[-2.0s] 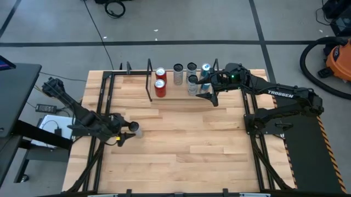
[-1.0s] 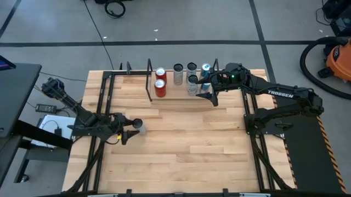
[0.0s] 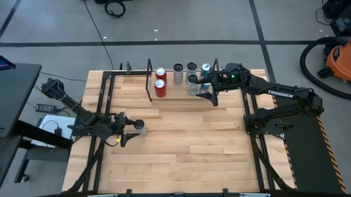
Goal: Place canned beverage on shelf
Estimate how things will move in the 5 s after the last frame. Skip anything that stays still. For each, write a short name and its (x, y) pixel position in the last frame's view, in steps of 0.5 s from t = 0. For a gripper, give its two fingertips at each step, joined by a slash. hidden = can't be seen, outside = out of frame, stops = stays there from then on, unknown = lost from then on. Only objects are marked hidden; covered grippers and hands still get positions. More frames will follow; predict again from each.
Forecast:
silver can with black top: (141, 128) (142, 127) (144, 127) (145, 128) (147, 133) (150, 135) (156, 134) (161, 135) (166, 135) stops
robot's left gripper: (138, 124)/(140, 134) (143, 122)/(144, 133) (147, 122)/(148, 132) (149, 124)/(150, 134) (151, 128)/(149, 137) (155, 131)/(150, 140) (162, 132)/(157, 140) (169, 135)/(162, 143) (173, 133)/(166, 141) stops
robot's right gripper: (196, 95)/(195, 83) (196, 95)/(195, 83) (196, 95)/(195, 84) (195, 93)/(196, 82) (194, 100)/(192, 88) (182, 113)/(178, 100) (177, 122)/(172, 110) (178, 128)/(172, 115) (178, 134)/(171, 119) (175, 136)/(169, 122) (169, 141)/(163, 126)

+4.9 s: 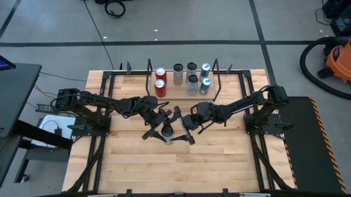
silver can with black top: (167, 135) (167, 136) (167, 136) (168, 135) (171, 129) (179, 117) (181, 100) (176, 95) (176, 93) (178, 92) (178, 100)
robot's left gripper: (174, 133)/(167, 141) (173, 134)/(166, 142) (173, 133)/(166, 141) (175, 131)/(167, 141) (175, 122)/(168, 132) (172, 113)/(166, 124) (172, 114)/(165, 125) (165, 112)/(159, 123) stops
robot's right gripper: (170, 140)/(164, 125) (169, 141)/(163, 127) (168, 139)/(164, 128) (169, 138)/(165, 127) (171, 134)/(168, 122) (178, 122)/(178, 109) (178, 102)/(182, 91) (171, 95)/(178, 87) (172, 90)/(180, 84) (173, 90)/(181, 84) (172, 98)/(180, 92)

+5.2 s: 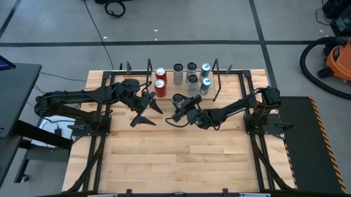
robot's left gripper: (163, 113)/(156, 125) (163, 113)/(157, 124) (163, 112)/(157, 123) (164, 109)/(159, 120) (165, 102)/(163, 114) (167, 98)/(167, 110) (176, 92)/(177, 102) (179, 94)/(180, 104) (177, 99)/(178, 108) (176, 100)/(178, 110) (175, 103)/(177, 112)
robot's right gripper: (173, 101)/(181, 95) (172, 104)/(179, 98) (172, 105)/(180, 98) (170, 107)/(179, 98) (171, 106)/(181, 95) (185, 98)/(196, 85) (198, 93)/(208, 78) (198, 95)/(208, 81) stops

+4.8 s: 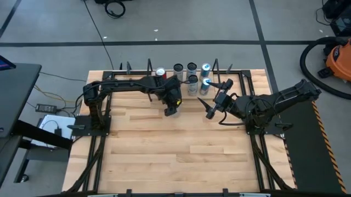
silver can with black top: (175, 108) (175, 108) (175, 108) (177, 98) (178, 87) stops
robot's left gripper: (176, 103)/(177, 112) (176, 103)/(177, 113) (176, 104)/(177, 112) (179, 93)/(179, 102) (178, 81)/(178, 90) stops

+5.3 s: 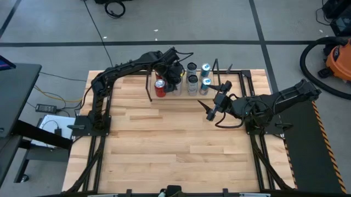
robot's left gripper: (177, 80)/(177, 90) (178, 74)/(178, 85) (167, 77)/(168, 88) (171, 84)/(170, 95) (172, 83)/(172, 94) (170, 84)/(169, 95) (166, 84)/(165, 95) (155, 79)/(152, 92) (147, 86)/(138, 99) (141, 97)/(131, 109) (139, 113)/(128, 124)
robot's right gripper: (198, 100)/(206, 85) (198, 100)/(206, 85) (198, 101)/(206, 86) (197, 102)/(205, 87) (197, 102)/(205, 87) (197, 102)/(205, 87) (200, 100)/(208, 84) (232, 103)/(231, 85) (238, 105)/(236, 89) (238, 108)/(235, 94) (226, 120)/(223, 106)

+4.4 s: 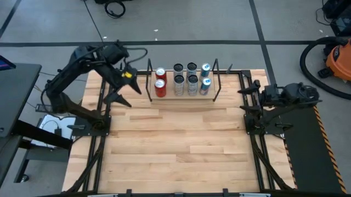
robot's left gripper: (141, 93)/(132, 106) (139, 111)/(128, 121) (139, 122)/(127, 132) (142, 127)/(130, 135) (144, 128)/(132, 137) (145, 133)/(133, 141) (153, 123)/(149, 134) (152, 125)/(150, 138) (151, 118)/(152, 131) (151, 123)/(150, 136) (144, 120)/(142, 134)
robot's right gripper: (239, 107)/(237, 92) (227, 117)/(225, 103) (222, 125)/(219, 112) (220, 130)/(217, 117) stops

